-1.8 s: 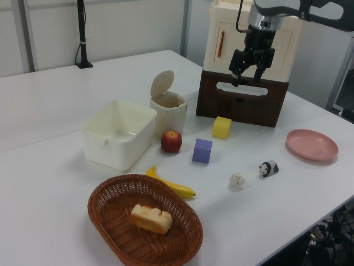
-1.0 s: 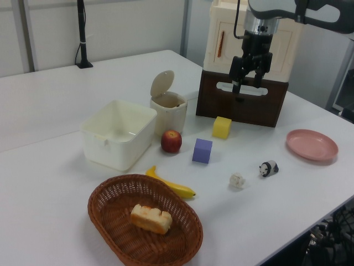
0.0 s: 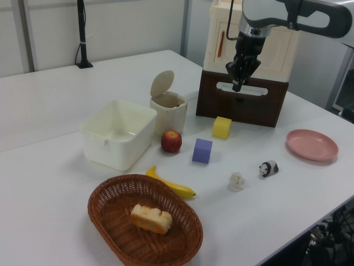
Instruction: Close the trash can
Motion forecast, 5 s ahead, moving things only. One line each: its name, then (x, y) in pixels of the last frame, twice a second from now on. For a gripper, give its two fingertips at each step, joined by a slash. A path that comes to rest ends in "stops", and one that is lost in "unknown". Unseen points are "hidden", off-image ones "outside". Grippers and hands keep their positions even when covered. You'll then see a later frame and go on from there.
gripper: (236, 90)/(236, 90) (215, 75)/(215, 75) (198, 56)/(198, 56) (188, 53)/(188, 53) (175, 59)/(175, 59) (175, 57)/(175, 57) (173, 62)/(173, 62) (171, 64)/(170, 64) (169, 68)/(169, 68) stops

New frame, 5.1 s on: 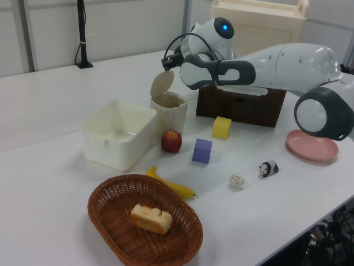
beige trash can with lid: (168, 108) (168, 108) (167, 108) (168, 109) (168, 111) (168, 113) (169, 114) (169, 114) (171, 114) stops
gripper: (166, 68)/(166, 68) (165, 70)/(165, 70) (164, 75)/(164, 75) (166, 78)/(165, 78) (170, 82)/(170, 82) (172, 88)/(172, 88) (173, 95)/(173, 95) (174, 100)/(174, 100) (176, 102)/(176, 102) (176, 103)/(176, 103) (177, 99)/(177, 99)

